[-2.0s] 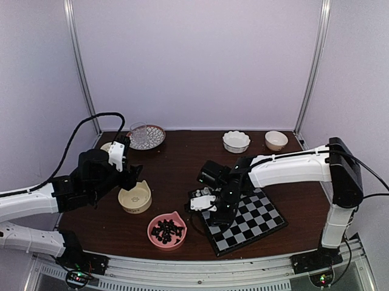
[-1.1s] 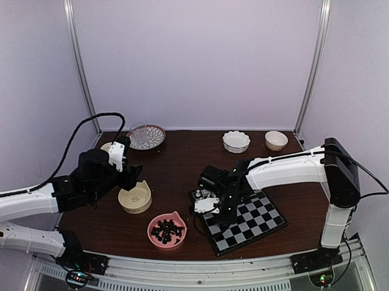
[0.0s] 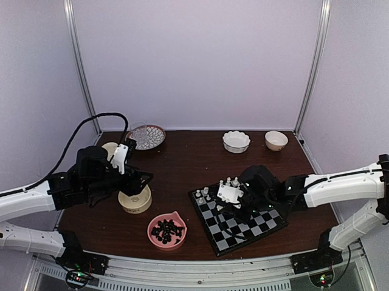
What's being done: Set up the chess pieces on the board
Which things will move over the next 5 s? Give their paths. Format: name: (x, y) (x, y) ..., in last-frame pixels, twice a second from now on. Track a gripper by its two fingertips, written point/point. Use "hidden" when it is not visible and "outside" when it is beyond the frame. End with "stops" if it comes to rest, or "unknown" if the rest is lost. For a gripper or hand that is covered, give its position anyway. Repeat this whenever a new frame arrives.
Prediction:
white chess knight: (219, 207) (219, 205) (218, 203) hidden hidden hidden (214, 209) (214, 213) hidden hidden (215, 222)
left gripper: (153, 176)/(140, 192) (183, 192)/(175, 203) (210, 206)/(206, 212) (216, 204)/(213, 210) (218, 204)/(216, 209) (219, 205)/(217, 209) (214, 206)/(212, 211) (215, 210)/(212, 215) (218, 216)/(213, 220) (218, 219)/(212, 224) (211, 197)/(202, 206)
right gripper: (219, 210)/(221, 206) (218, 208)/(221, 204) (217, 206)/(220, 201) (216, 209)/(218, 203) (215, 209)/(218, 203) (215, 211)/(219, 202) (218, 211)/(226, 195) (235, 195)/(246, 178) (250, 193)/(253, 178) (261, 195)/(258, 179) (262, 195)/(255, 178)

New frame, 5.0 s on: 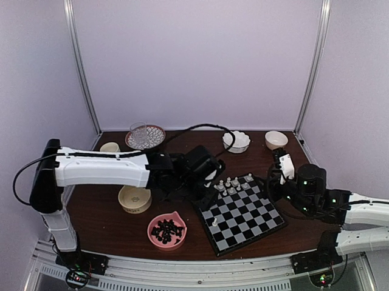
left gripper: (214, 202)/(205, 210) (170, 168)/(161, 179) (149, 170)/(140, 181) stops
right gripper: (263, 195)/(256, 178) (244, 202)/(238, 189) (223, 219)/(218, 209) (213, 226)/(210, 217) (214, 226)/(213, 219) (214, 225)/(214, 220) (215, 225)/(215, 221) (217, 221)/(217, 218) (235, 202)/(234, 198) (250, 184)/(247, 181) (246, 180)/(244, 178)

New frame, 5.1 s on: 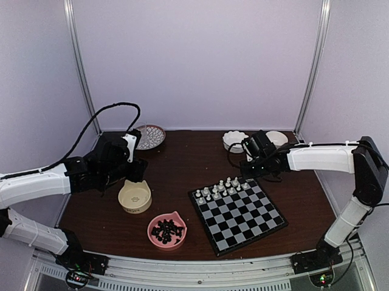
white chess pawn: hidden hidden hidden hidden hidden hidden hidden hidden hidden (143, 197) (135, 206)
left gripper: (146, 169)/(137, 182) (146, 169)/(137, 182) (146, 169)/(137, 182) (146, 169)/(137, 182) (146, 169)/(137, 182) (146, 170)/(137, 183) (138, 178)/(131, 189) (133, 188)/(126, 195) (131, 193)/(123, 197) (129, 192)/(122, 196) (130, 196)/(123, 200)
right gripper: (246, 179)/(243, 177) (243, 180)/(240, 178) (243, 181)/(239, 179) (244, 182)/(240, 181) (244, 182)/(240, 181) (245, 180)/(238, 179) (247, 178)/(241, 173) (248, 176)/(242, 170) (249, 176)/(243, 169) (237, 182)/(231, 175) (212, 194)/(206, 186)

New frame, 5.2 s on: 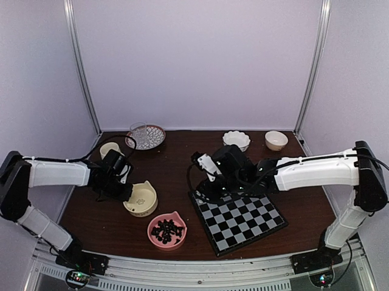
left gripper: (130, 198)/(123, 201) (135, 191)/(128, 195) (141, 189)/(135, 194) (143, 199)/(137, 204) (145, 202)/(139, 206) (144, 200)/(137, 204) (145, 197)/(138, 203) (145, 196)/(139, 202) (147, 199)/(140, 204) stops
right gripper: (204, 198)/(198, 190) (207, 195)/(200, 187) (209, 193)/(202, 184) (213, 193)/(205, 183) (215, 192)/(207, 182) (216, 192)/(208, 182) (218, 191)/(210, 181) (220, 190)/(212, 180) (222, 190)/(214, 179) (225, 189)/(217, 177) (227, 189)/(219, 176)

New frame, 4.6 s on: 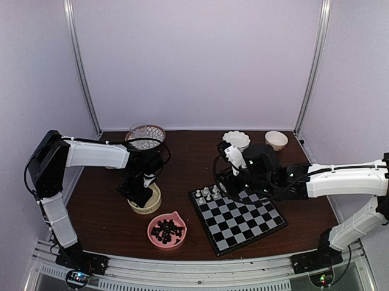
left gripper: (148, 202)/(142, 207) (146, 201)/(139, 206) (145, 196)/(137, 200) (145, 197)/(137, 201) (145, 198)/(138, 203) (145, 198)/(138, 203) (144, 191)/(136, 194) (146, 183)/(134, 186) (147, 184)/(135, 188) (146, 189)/(137, 195) (143, 192)/(135, 197)
right gripper: (226, 189)/(218, 177) (228, 189)/(220, 176) (228, 188)/(220, 175) (229, 188)/(221, 176) (229, 188)/(221, 175) (231, 186)/(223, 173) (233, 183)/(226, 170) (229, 169)/(220, 155) (230, 161)/(221, 147) (238, 162)/(230, 147) (239, 165)/(231, 150)

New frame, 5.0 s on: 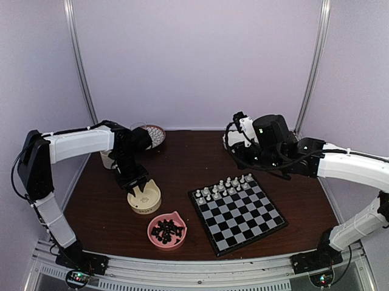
white chess pawn: (136, 204) (136, 204) (135, 205) (134, 206) (134, 206) (134, 206) (135, 206) (137, 200) (139, 193) (140, 189) hidden
left gripper: (143, 192)/(135, 197) (144, 198)/(137, 203) (145, 201)/(138, 205) (142, 200)/(136, 205) (139, 202)/(132, 206) (139, 204)/(133, 207) (137, 206)/(134, 208) (140, 201)/(136, 203) (142, 194)/(138, 197) (145, 188)/(141, 190) (162, 189)/(158, 191)
right gripper: (239, 165)/(231, 150) (242, 169)/(234, 155) (244, 170)/(237, 156) (245, 170)/(238, 156) (245, 170)/(238, 156) (246, 170)/(238, 156) (247, 170)/(239, 157) (250, 172)/(242, 159) (250, 173)/(242, 160) (242, 169)/(233, 158) (238, 170)/(231, 165)

